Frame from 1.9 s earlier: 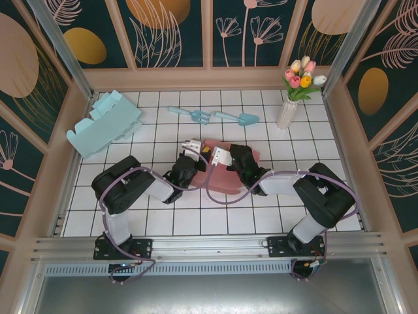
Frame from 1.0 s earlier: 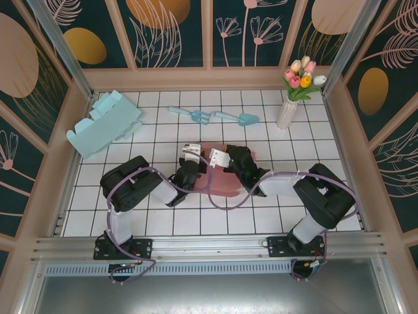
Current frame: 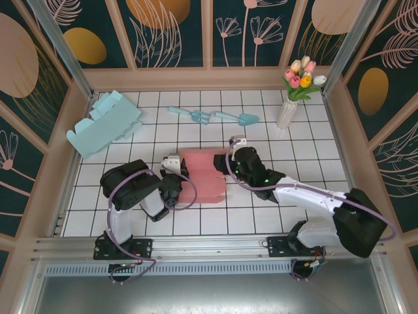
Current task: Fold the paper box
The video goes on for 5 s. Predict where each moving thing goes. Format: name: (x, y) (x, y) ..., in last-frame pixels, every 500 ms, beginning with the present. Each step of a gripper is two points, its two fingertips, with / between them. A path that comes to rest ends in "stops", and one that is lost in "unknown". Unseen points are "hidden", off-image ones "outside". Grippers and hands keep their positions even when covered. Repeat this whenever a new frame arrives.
robot's left gripper: (178, 156)/(180, 156) (178, 156)/(180, 156) (181, 155)/(182, 155) (182, 155)/(184, 155) (183, 155)/(184, 155) (183, 155)/(184, 155) (186, 155)/(188, 155) (187, 155)/(188, 155) (185, 152)/(187, 153) stops
robot's right gripper: (216, 155)/(226, 154) (213, 154)/(223, 155) (225, 149)/(233, 152) (227, 152)/(232, 154) (222, 155)/(227, 157) (221, 157)/(228, 158) (228, 164)/(236, 166) (230, 164)/(239, 166) (229, 162)/(239, 164) (231, 163)/(240, 165) (230, 165)/(238, 167)

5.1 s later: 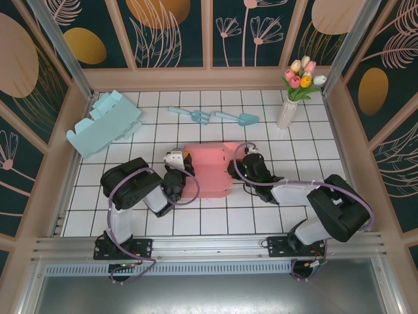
pink paper box: (208, 169) (208, 171) (208, 171) (208, 173) (203, 173) (195, 173) (192, 175) (187, 176) (190, 166) (190, 165) (187, 167)
robot's left gripper: (185, 151)/(187, 151) (186, 152)/(188, 152) (186, 152)/(187, 152) (184, 154)/(186, 154) (186, 148)/(187, 148) (180, 151)/(182, 151) (182, 153)/(183, 153) (180, 151)/(181, 152) (174, 147)/(175, 147) stops
robot's right gripper: (230, 164)/(235, 165) (222, 161)/(226, 162) (221, 160)/(227, 161) (246, 153)/(258, 154) (239, 160)/(252, 159) (240, 159)/(252, 157) (233, 168)/(241, 166) (221, 170)/(228, 167) (224, 174)/(234, 170) (221, 171)/(231, 168) (209, 160)/(220, 157)

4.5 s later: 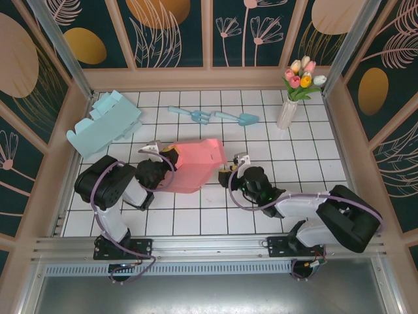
pink paper box: (190, 165) (187, 167) (189, 167) (189, 168) (190, 171) (190, 172) (191, 171) (192, 177) (195, 173) (195, 169) (198, 170)
robot's left gripper: (174, 147)/(176, 147) (175, 149)/(177, 149) (176, 150)/(177, 150) (177, 150)/(179, 150) (185, 151)/(186, 151) (185, 151)/(186, 151) (180, 151)/(181, 151) (177, 153)/(178, 153) stops
robot's right gripper: (220, 171)/(230, 167) (209, 160)/(220, 157) (211, 163)/(222, 159) (227, 159)/(240, 155) (227, 165)/(238, 160) (210, 168)/(219, 163) (207, 161)/(217, 157) (205, 162)/(214, 159) (209, 162)/(221, 158) (208, 159)/(223, 154) (221, 161)/(236, 155)

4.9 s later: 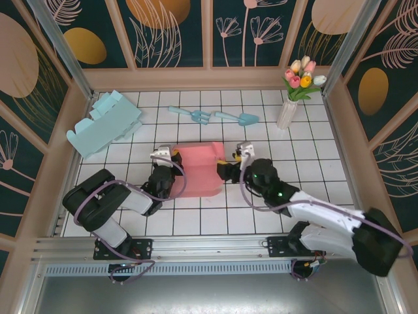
robot's right gripper: (219, 161)/(233, 154) (240, 165)/(252, 162) (221, 171)/(230, 166) (216, 166)/(227, 160) (214, 161)/(222, 158) (213, 150)/(215, 150) (213, 147)/(216, 147) (210, 149)/(218, 147) (207, 147)/(217, 145) (205, 146)/(215, 143) (205, 149)/(220, 144)

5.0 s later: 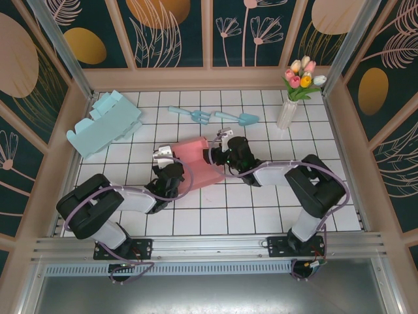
pink paper box: (194, 166) (195, 167) (199, 167) (201, 167) (197, 166) (201, 163) (206, 164) (217, 162) (222, 160) stops
robot's left gripper: (167, 151)/(169, 151) (168, 152)/(170, 152) (172, 151)/(174, 150) (172, 151)/(173, 151) (171, 150)/(172, 150) (172, 148)/(174, 148) (174, 148)/(176, 147) (207, 139)/(209, 140) (218, 144)/(219, 146) (208, 103)/(226, 116) (189, 135)/(212, 124)
robot's right gripper: (206, 149)/(220, 144) (211, 149)/(225, 144) (204, 147)/(214, 143) (210, 149)/(222, 145) (207, 155)/(220, 150) (212, 149)/(214, 148) (216, 151)/(230, 147) (257, 151)/(272, 150) (270, 165)/(284, 163) stops

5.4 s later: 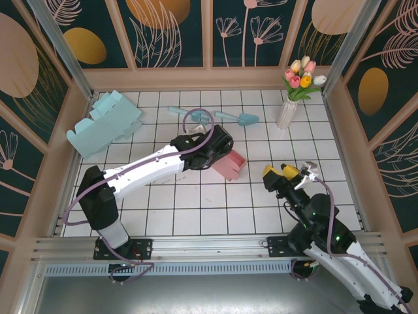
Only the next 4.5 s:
pink paper box: (221, 158) (225, 156) (214, 155) (206, 159) (206, 167) (205, 169) (205, 170) (205, 170) (207, 166) (212, 161)
robot's left gripper: (203, 157)/(222, 146) (210, 146)/(210, 145) (210, 136)/(210, 136) (198, 148)/(198, 149) (202, 154)/(202, 155) (201, 154)/(201, 154) (203, 156)/(203, 156) (204, 157)/(204, 158) (206, 142)/(212, 158) (138, 122)/(160, 115)
robot's right gripper: (267, 166)/(281, 165) (265, 167)/(279, 165) (258, 164)/(275, 162) (249, 145)/(266, 135) (236, 145)/(242, 127) (229, 160)/(231, 142) (220, 164)/(220, 150) (219, 159)/(219, 157) (226, 151)/(226, 151) (230, 149)/(230, 148)

